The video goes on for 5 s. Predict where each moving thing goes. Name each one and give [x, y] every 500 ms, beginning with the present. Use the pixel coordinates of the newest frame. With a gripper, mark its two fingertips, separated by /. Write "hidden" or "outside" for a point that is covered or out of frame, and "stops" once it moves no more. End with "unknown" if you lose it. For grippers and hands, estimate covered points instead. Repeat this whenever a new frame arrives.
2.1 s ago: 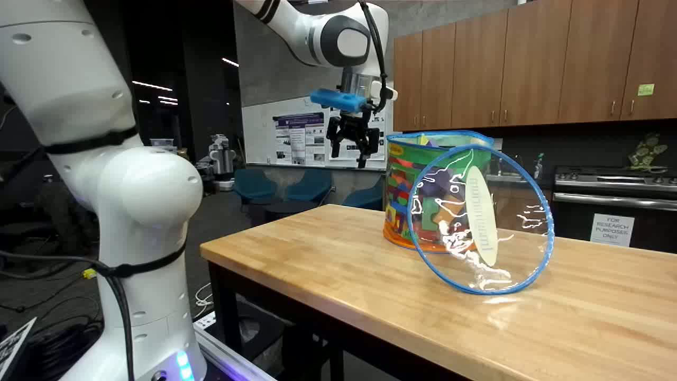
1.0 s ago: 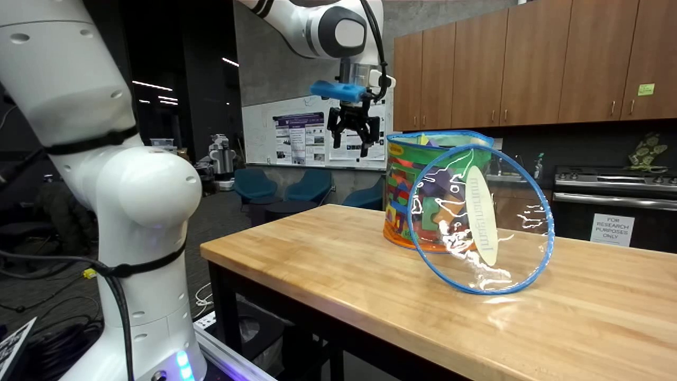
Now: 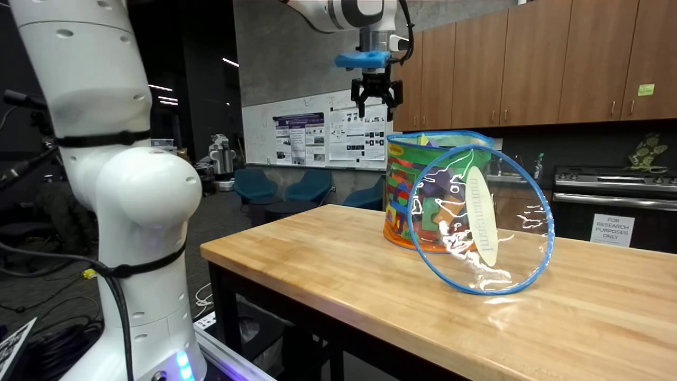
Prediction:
red rectangular block: hidden hidden hidden hidden hidden hidden hidden [420, 146] [420, 128] [420, 119] [401, 120]
yellow wedge block: [427, 145] [427, 145] [427, 145] [427, 146] [427, 147] [426, 148] [424, 149] [426, 142] [431, 122] [430, 108] [411, 107]
gripper: [389, 122]/[363, 118] [422, 125]/[395, 124] [438, 134]/[411, 133] [424, 147]/[397, 143] [417, 150]/[392, 143] [415, 154]/[392, 145] [411, 161]/[396, 155] [417, 150]/[403, 145] [417, 125]/[404, 121] [415, 113]/[401, 110] [411, 105]/[395, 105]

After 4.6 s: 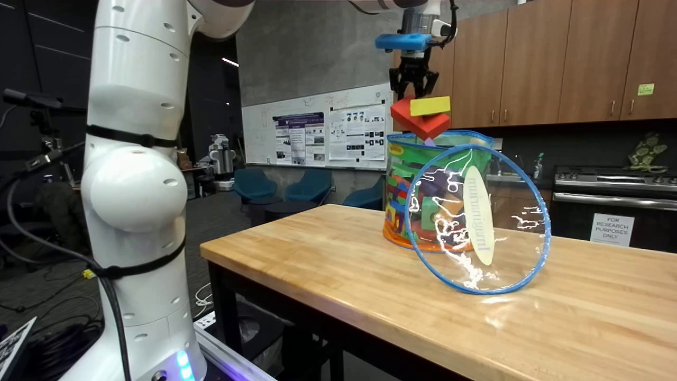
red rectangular block: [420, 117] [396, 120] [371, 123] [337, 135] [308, 163] [291, 189] [282, 212] [276, 234] stops
yellow wedge block: [429, 106] [407, 108] [384, 109] [350, 122] [321, 152] [303, 178] [287, 201] [271, 222] stops
gripper: [414, 112]/[400, 109] [408, 104]/[392, 104] [375, 112]/[359, 111] [329, 128]/[313, 126] [299, 158]/[283, 156] [285, 184]/[268, 182] [278, 194]/[257, 192] [282, 192]/[252, 189] [294, 164]/[265, 161] [316, 140]/[287, 137] [344, 122]/[317, 119]

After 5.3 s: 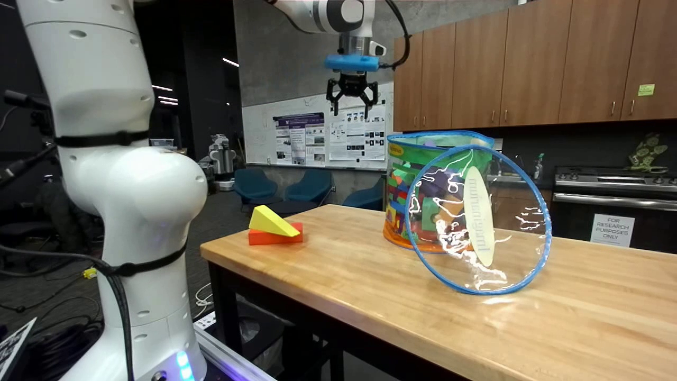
gripper: [364, 119]/[337, 116] [400, 123]/[372, 120] [421, 131]/[393, 127] [428, 138]/[403, 133] [437, 142]/[416, 136] [438, 148]/[420, 143] [431, 157]/[418, 151] [421, 158]/[415, 153] [398, 162]/[398, 156] [400, 173]/[403, 164] [403, 177]/[407, 165]

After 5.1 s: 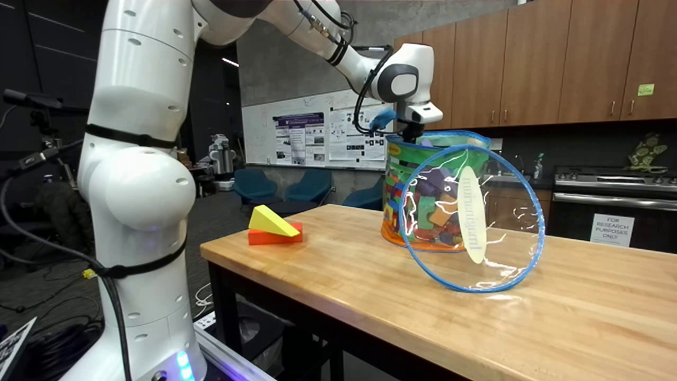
green arch block: hidden hidden hidden hidden [407, 146] [403, 140] [397, 129] [380, 118] [344, 121] [304, 137] [279, 153]
gripper: [404, 177]/[408, 165] [405, 181]/[409, 169] [405, 185]/[408, 175] [405, 176]/[406, 168] [401, 158]/[401, 150] [398, 144]/[395, 135] [391, 131]/[387, 121] [374, 116]/[368, 106] [337, 119]/[329, 109] [297, 138]/[286, 128] [274, 154]/[262, 143]

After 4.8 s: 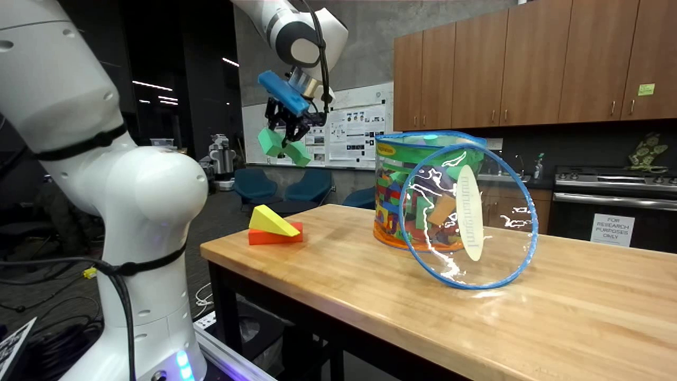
green arch block: [285, 147] [272, 161] [271, 166] [285, 174] [293, 184] [304, 191] [307, 207] [306, 216] stops
gripper: [281, 148]/[269, 136] [269, 162]/[257, 150] [268, 166]/[258, 153] [282, 174]/[271, 163] [289, 184]/[279, 173] [300, 191]/[291, 180] [312, 199]/[299, 184] [320, 202]/[304, 185] [314, 197]/[303, 188] [310, 193]/[310, 192] [313, 196]/[313, 196]

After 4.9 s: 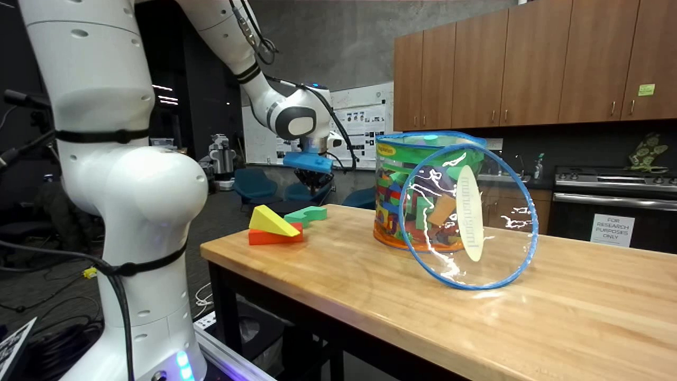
gripper: [313, 196]/[313, 196] [310, 198]/[310, 198] [290, 201]/[290, 201] [281, 203]/[281, 203] [286, 206]/[285, 206] [293, 209]/[293, 209] [302, 212]/[302, 212] [310, 210]/[309, 210] [309, 213]/[309, 213] [306, 215]/[306, 215] [302, 213]/[302, 213]

